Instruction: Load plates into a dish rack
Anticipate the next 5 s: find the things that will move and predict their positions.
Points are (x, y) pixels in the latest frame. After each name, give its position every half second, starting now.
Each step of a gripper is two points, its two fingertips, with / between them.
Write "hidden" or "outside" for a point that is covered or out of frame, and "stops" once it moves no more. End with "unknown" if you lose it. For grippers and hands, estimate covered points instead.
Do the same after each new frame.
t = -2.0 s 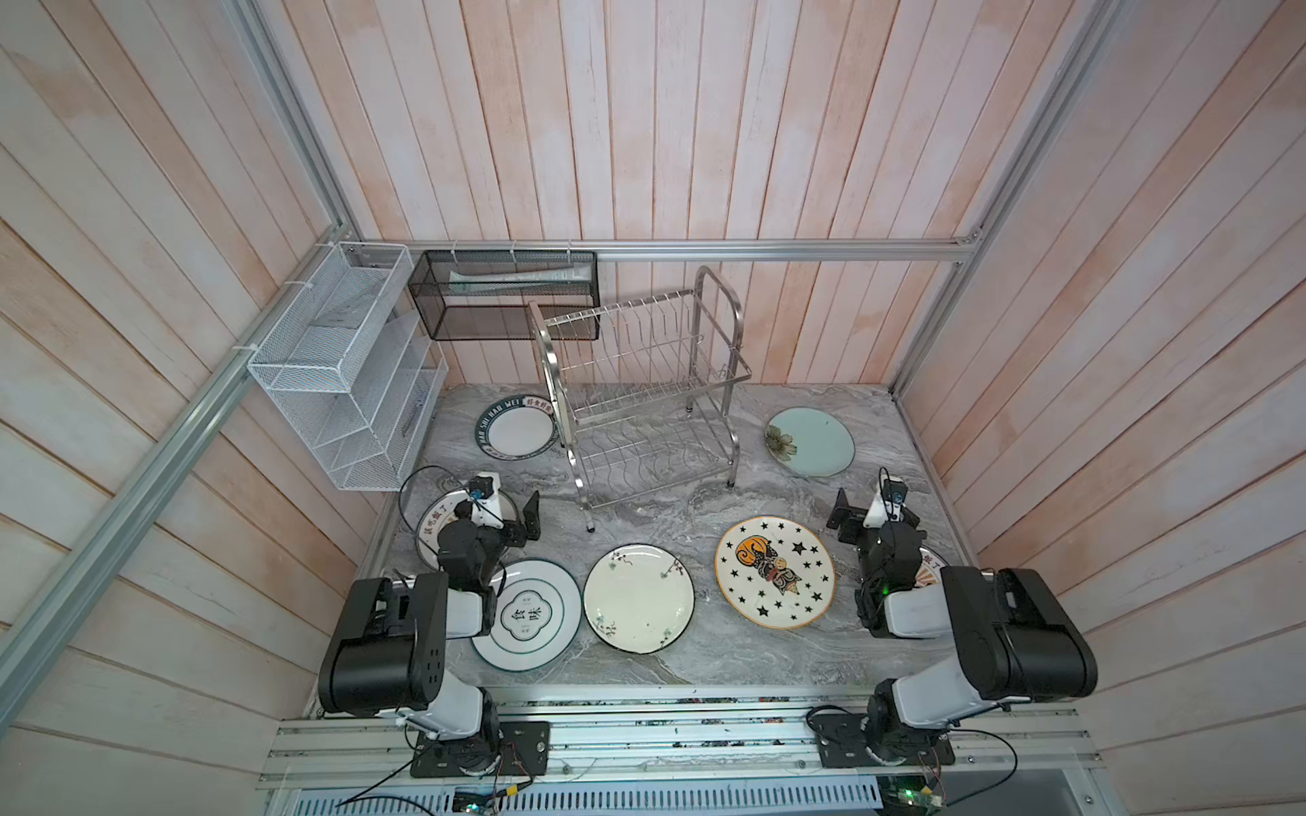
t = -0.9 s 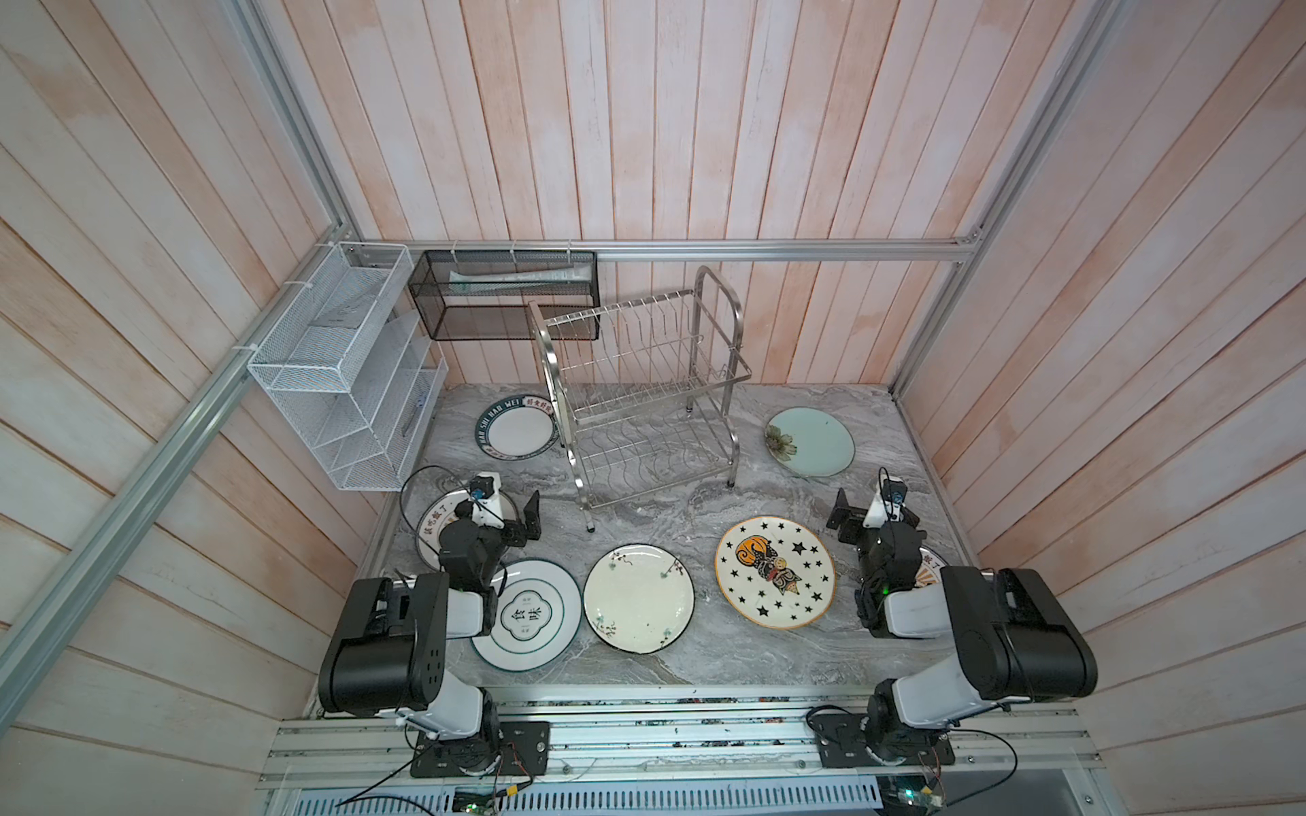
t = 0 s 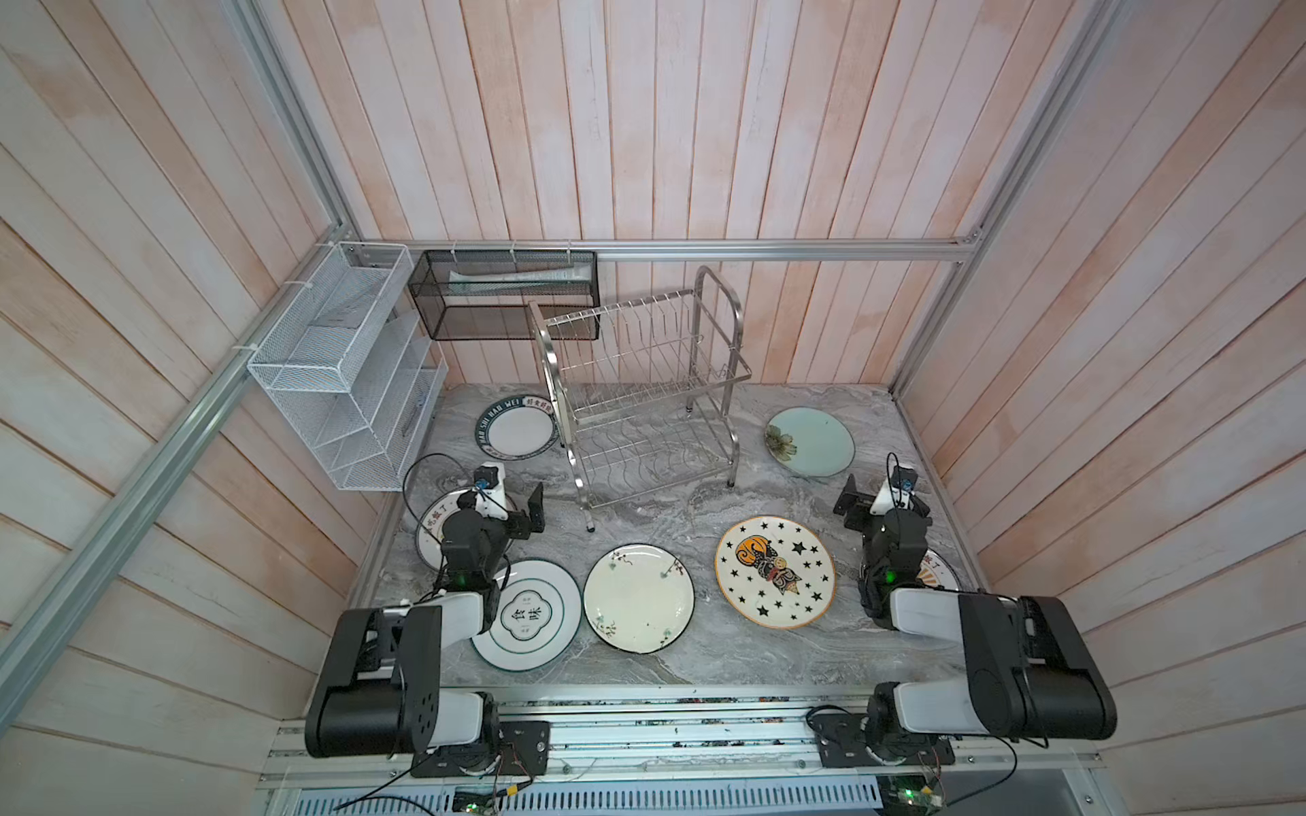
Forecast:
white plate with black stars: (773, 571) (773, 571) (773, 571) (773, 571) (773, 571) (773, 571) (768, 568) (765, 559) (771, 553) (775, 532) (769, 517)
robot's left gripper: (491, 482)/(539, 485) (476, 443)/(527, 439) (521, 448)/(565, 441) (526, 451)/(568, 441) (532, 455)/(573, 444) (545, 455)/(586, 445) (545, 454)/(587, 444) (548, 454)/(589, 443) (562, 456)/(603, 447) (584, 462)/(625, 455) (627, 492)/(667, 488)
robot's right gripper: (852, 478)/(904, 490) (850, 433)/(897, 449) (843, 487)/(879, 512) (822, 537)/(851, 562) (813, 568)/(836, 593) (809, 576)/(825, 593) (812, 583)/(817, 589) (814, 567)/(817, 570) (819, 555)/(821, 557) (825, 532)/(826, 534) (819, 518)/(820, 519)

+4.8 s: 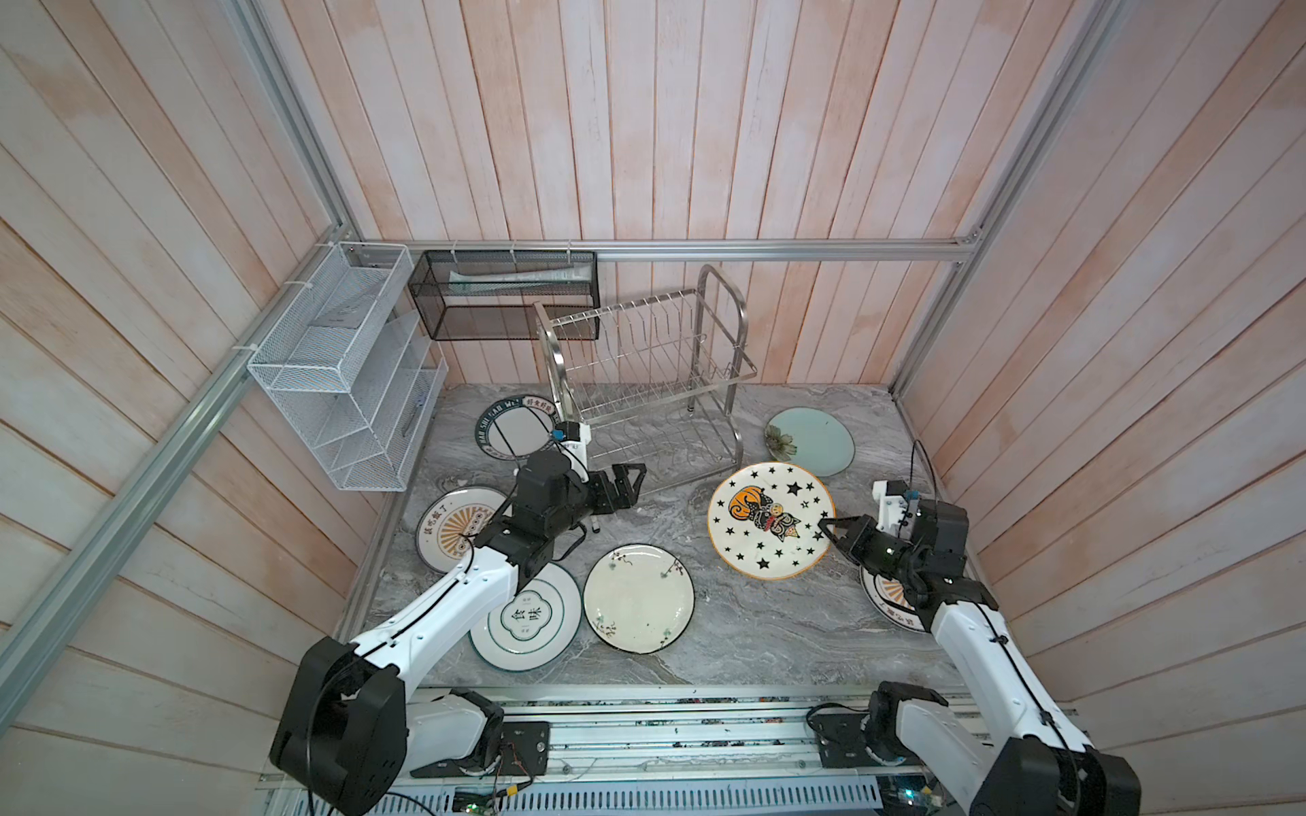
white plate with black stars: (771, 520) (765, 513) (758, 509) (750, 511) (747, 511) (745, 512) (746, 514) (745, 516) (745, 516) (745, 512) (746, 505)
robot's left gripper: (604, 474)/(644, 469) (645, 500)/(683, 495) (674, 506)/(705, 501) (693, 506)/(707, 503) (702, 502)/(705, 501) (701, 502)/(703, 502) (702, 503)/(704, 502) (701, 504)/(703, 503) (697, 503)/(703, 502) (697, 504)/(709, 503) (702, 504)/(718, 504)
robot's right gripper: (821, 522)/(823, 523) (816, 513)/(817, 514) (813, 505)/(814, 506) (802, 506)/(802, 507) (800, 505)/(801, 506) (797, 503)/(800, 507) (787, 506)/(791, 510) (780, 512)/(781, 513) (778, 509)/(780, 510) stops

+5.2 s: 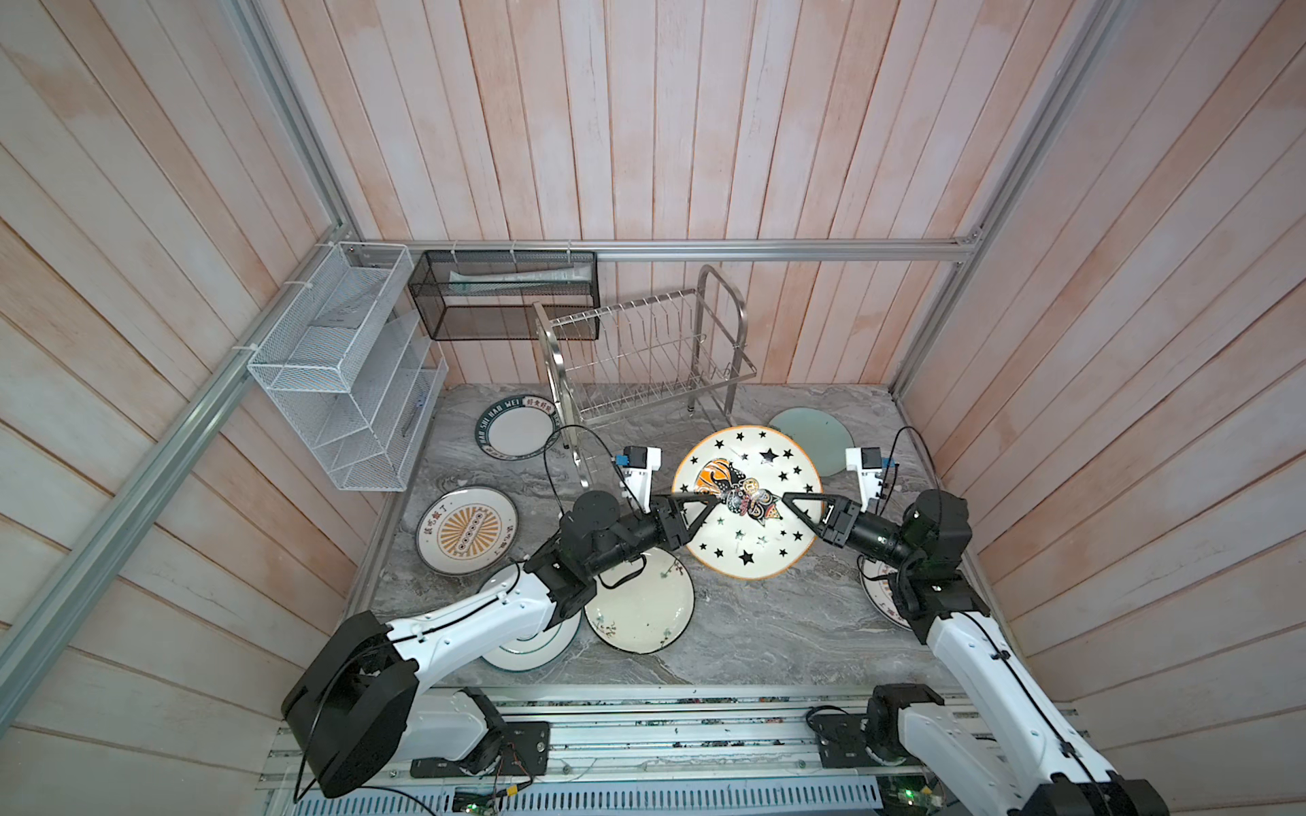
white plate with black stars: (747, 502) (755, 459) (750, 447) (744, 435) (738, 424) (733, 414) (739, 357) (735, 282) (720, 270) (706, 258) (706, 251)
robot's left gripper: (701, 498)/(716, 499) (708, 456)/(709, 456) (699, 427)/(701, 427) (693, 421)/(695, 421) (690, 410)/(692, 410) (652, 389)/(682, 390) (605, 395)/(644, 395) (596, 432)/(634, 431) (590, 439)/(627, 439) stops
robot's right gripper: (786, 495)/(787, 496) (795, 454)/(795, 454) (785, 432)/(786, 432) (775, 434)/(778, 433) (771, 429)/(771, 429) (765, 418)/(766, 418) (774, 367)/(775, 367) (763, 297)/(767, 298) (739, 280)/(744, 281) (709, 269)/(716, 269) (724, 263)/(731, 262)

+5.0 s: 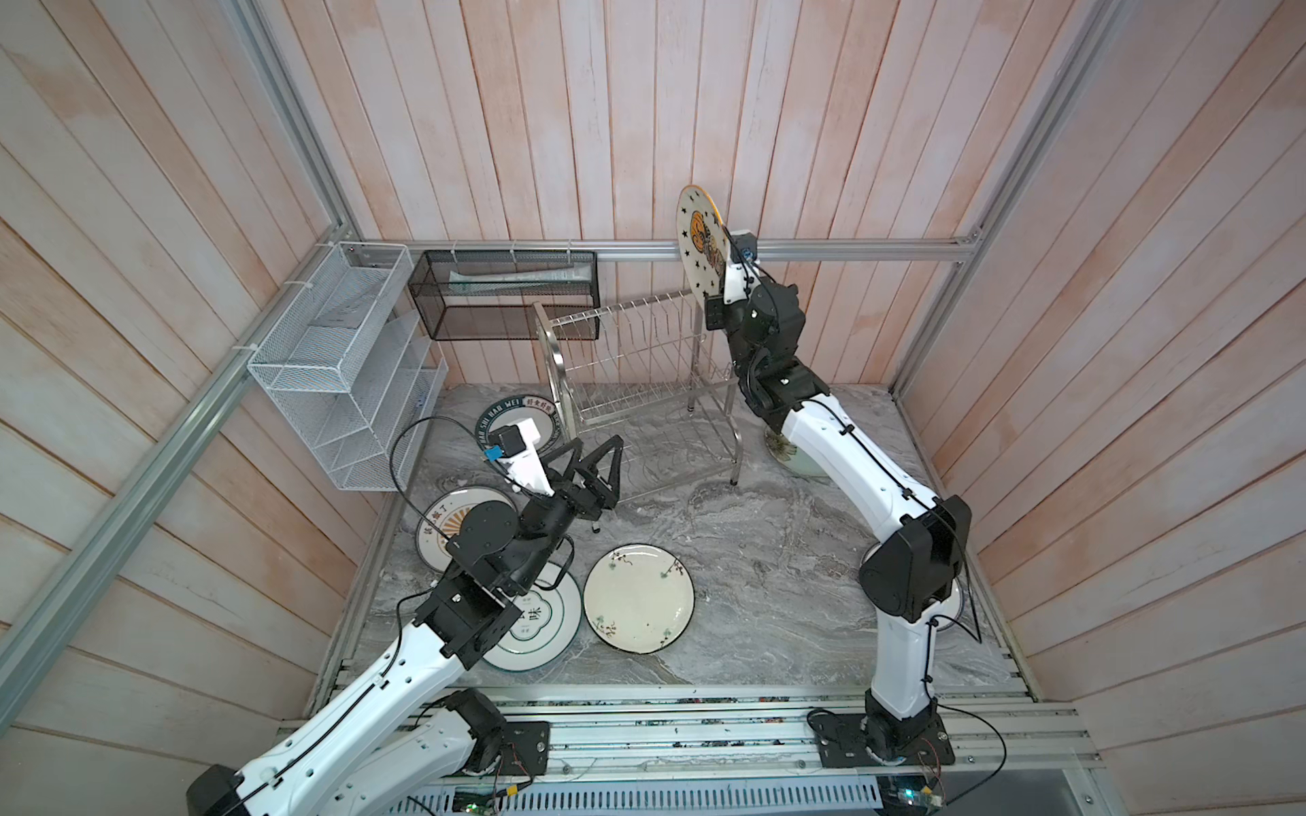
white plate with black stars: (706, 251) (700, 267) (698, 275) (702, 267) (702, 282) (700, 290) (702, 302) (704, 302) stops
robot's left gripper: (581, 441)/(619, 440) (581, 441)/(619, 440) (584, 441)/(622, 440) (585, 440)/(622, 439) (585, 440)/(622, 439) (585, 440)/(622, 439) (586, 440)/(623, 439) (586, 440)/(623, 439) (586, 440)/(623, 439) (586, 441)/(629, 439) (597, 412)/(650, 416)
robot's right gripper: (724, 263)/(731, 262) (720, 278)/(727, 276) (717, 285)/(724, 283) (722, 279)/(729, 277) (722, 290)/(730, 288) (720, 297)/(726, 296) (720, 307)/(727, 306) (720, 307)/(729, 306) (735, 274)/(755, 272) (747, 270)/(785, 267) (843, 319)/(896, 322)

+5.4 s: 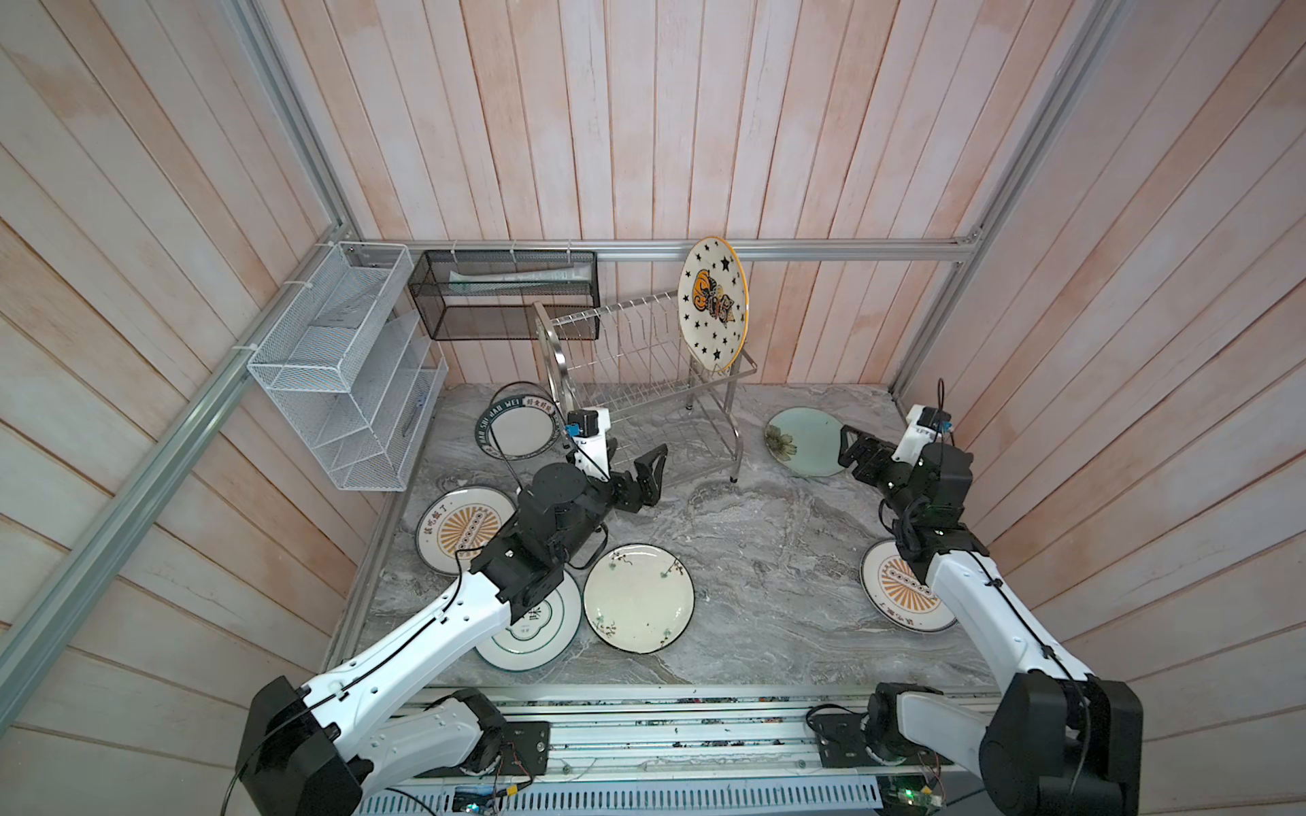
mint green flower plate: (808, 443) (808, 443) (808, 443) (808, 443) (808, 443) (808, 444) (815, 457) (822, 458) (784, 469) (721, 496) (714, 498)
robot's left gripper: (618, 441)/(664, 448) (628, 469)/(671, 473) (626, 469)/(668, 472) (628, 471)/(669, 474) (629, 472)/(671, 476) (630, 473)/(672, 477) (634, 475)/(675, 479) (642, 472)/(684, 477) (645, 475)/(682, 480) (655, 489)/(687, 489) (660, 491)/(680, 490)
robot's right gripper: (846, 428)/(885, 445) (859, 460)/(879, 484) (857, 443)/(868, 460) (848, 453)/(856, 466) (840, 453)/(846, 461) (840, 458)/(841, 459) (852, 469)/(852, 470) (861, 470)/(862, 471) (849, 463)/(850, 464) (764, 487)/(764, 487) (753, 486)/(753, 486)

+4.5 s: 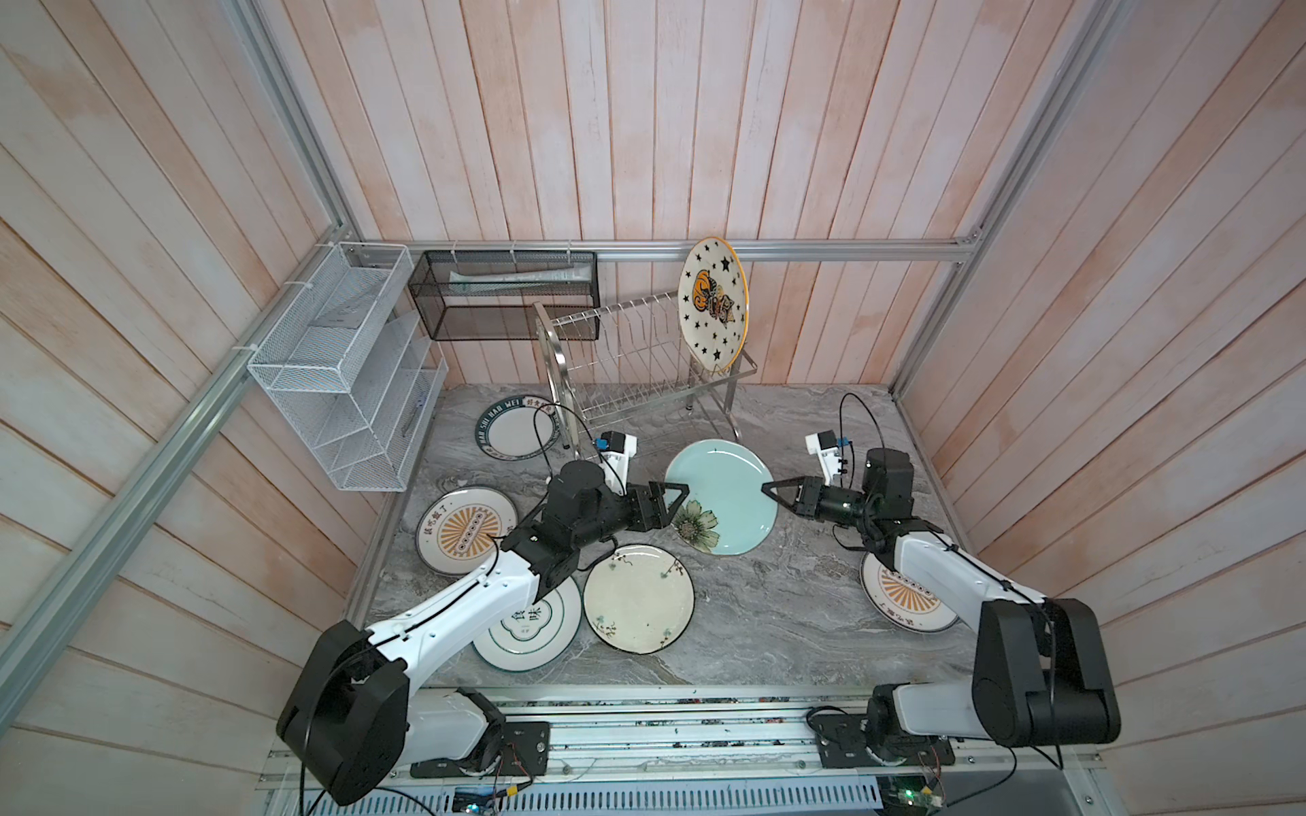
mint green flower plate: (720, 496) (714, 498) (707, 499) (702, 497) (703, 505) (695, 509) (691, 507) (700, 494) stops
robot's left gripper: (655, 489)/(687, 489) (660, 491)/(680, 490) (666, 494)/(670, 494) stops
robot's right gripper: (764, 487)/(764, 487) (753, 486)/(753, 486) (749, 484)/(749, 484) (745, 483)/(746, 483) (726, 497)/(728, 496) (722, 505)/(723, 505) (717, 504)/(717, 503) (733, 490)/(734, 489) stops

